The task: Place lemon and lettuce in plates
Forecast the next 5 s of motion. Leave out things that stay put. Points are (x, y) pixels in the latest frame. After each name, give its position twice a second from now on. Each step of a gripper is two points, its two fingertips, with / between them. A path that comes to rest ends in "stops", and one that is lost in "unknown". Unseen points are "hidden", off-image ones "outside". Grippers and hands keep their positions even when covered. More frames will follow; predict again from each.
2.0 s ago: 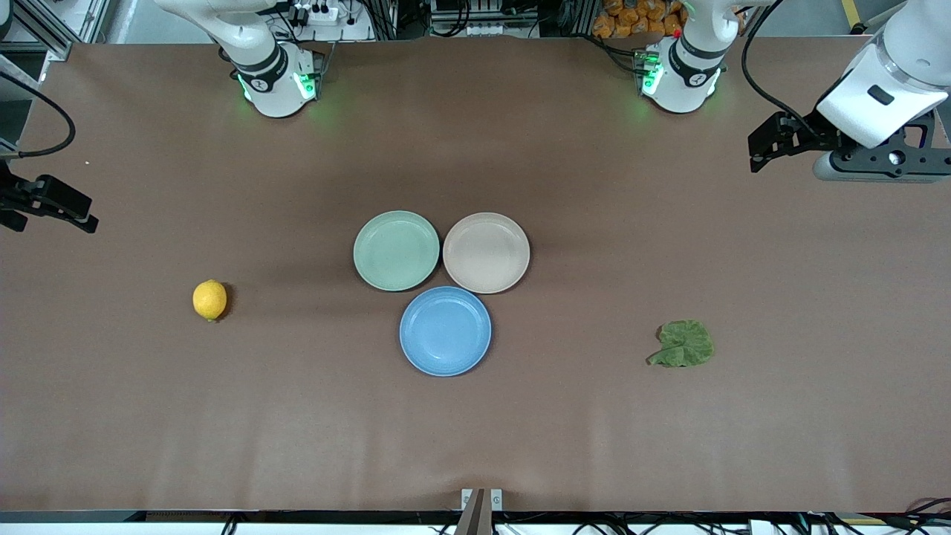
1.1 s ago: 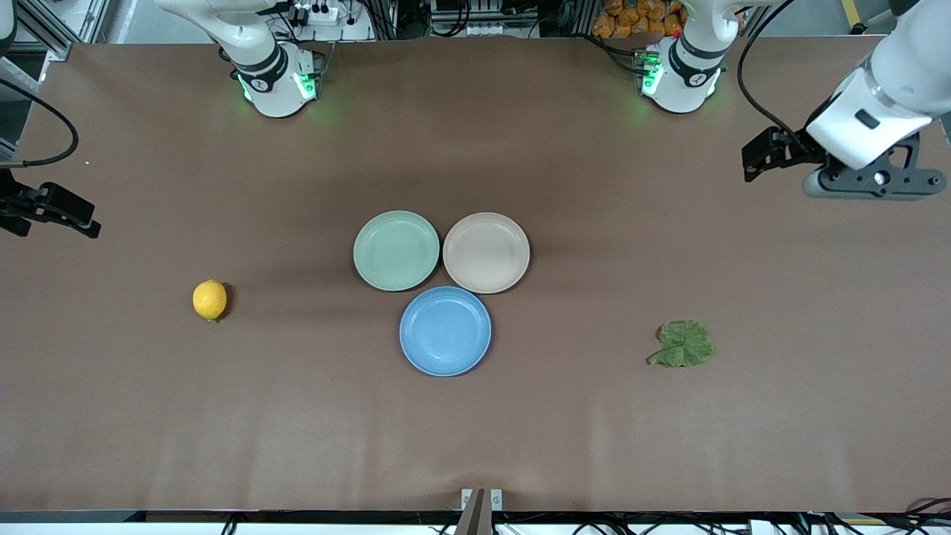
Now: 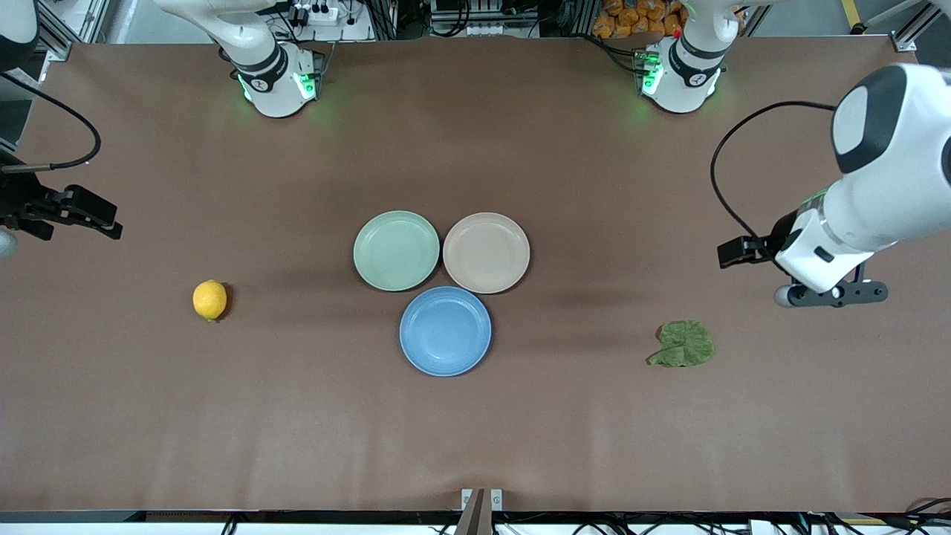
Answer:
yellow lemon: (210, 300) (210, 300) (210, 300) (210, 300) (210, 300) (210, 300) (210, 301) (211, 303) (212, 306) (228, 313) (274, 329)
robot's left gripper: (723, 264)/(775, 261) (708, 291)/(757, 288) (690, 305)/(737, 309) (680, 315)/(724, 324) (666, 317)/(708, 333) (659, 326)/(698, 342) (657, 334)/(695, 351) (655, 336)/(693, 353) (665, 342)/(687, 350) (672, 349)/(673, 350) (656, 348)/(658, 348)
robot's right gripper: (54, 234)/(117, 233) (60, 235)/(122, 234) (70, 242)/(130, 241) (84, 262)/(139, 263) (124, 285)/(172, 284) (154, 295)/(196, 292) (171, 306)/(211, 303) (185, 304)/(222, 302) (204, 306)/(228, 306) (210, 320)/(236, 319) (267, 335)/(293, 333)

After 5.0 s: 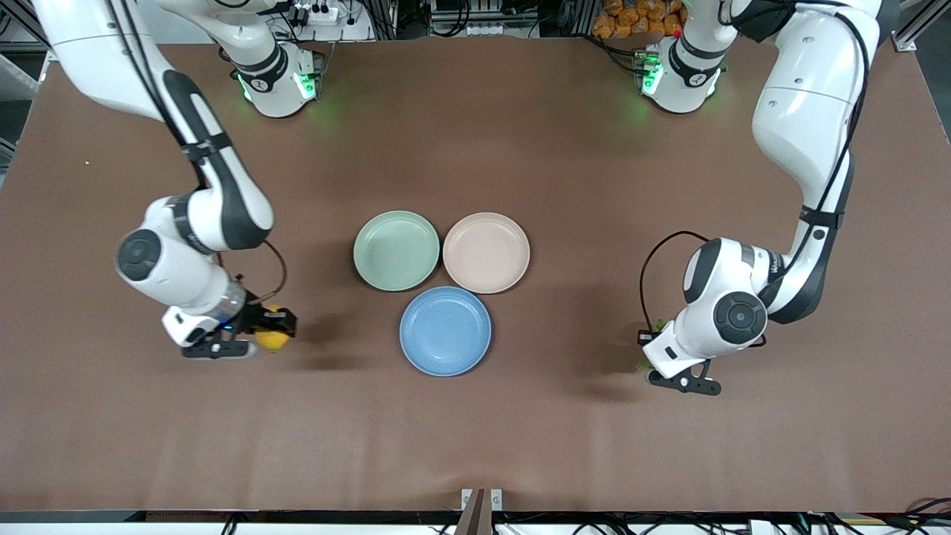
yellow lemon: (270, 328) (356, 336) (419, 338) (435, 335) stops
green lettuce leaf: (669, 342) (650, 325) (629, 308) hidden hidden hidden hidden (483, 254) stops
robot's left gripper: (657, 348)/(658, 349) (657, 322)/(658, 322) (611, 287)/(612, 287) (569, 265)/(570, 265) (528, 235)/(529, 235) (506, 220)/(508, 220) (485, 229)/(486, 229) (468, 236)/(496, 237) (520, 287)/(562, 280) (577, 319)/(620, 306) (647, 337)/(689, 320)
robot's right gripper: (264, 334)/(290, 333) (350, 342)/(376, 342) (414, 343)/(440, 343) (424, 339)/(450, 340) (420, 340)/(458, 343) (392, 351)/(431, 357) (287, 343)/(332, 345) (202, 339)/(248, 339) (138, 324)/(186, 323) (83, 271)/(137, 273) (56, 235)/(114, 242)

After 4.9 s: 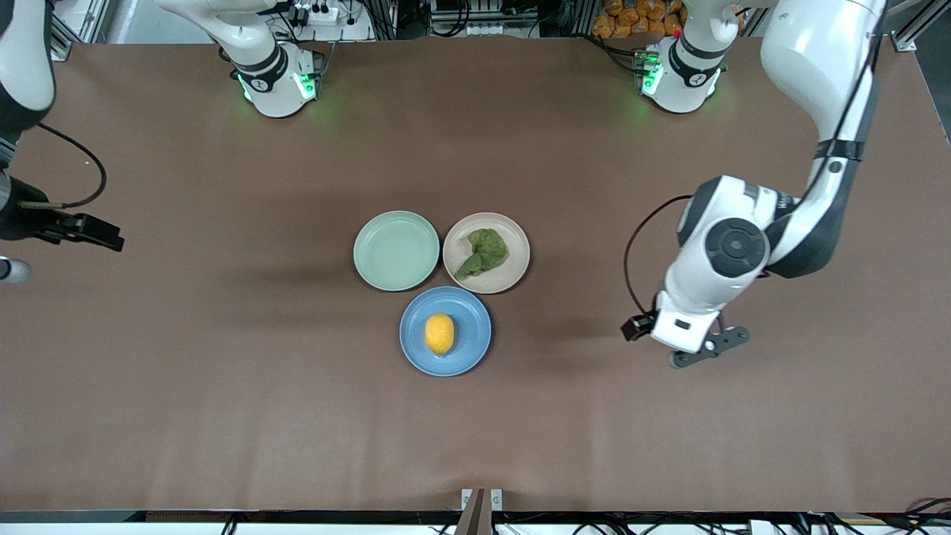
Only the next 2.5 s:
robot's left gripper: (634, 336)/(675, 319) (667, 316)/(710, 303) (676, 257)/(720, 248) (683, 229)/(729, 222) (701, 245)/(751, 239) (740, 217)/(799, 214)
robot's right gripper: (63, 239)/(119, 246) (44, 222)/(106, 228) (33, 218)/(95, 226) (29, 218)/(92, 225) stops

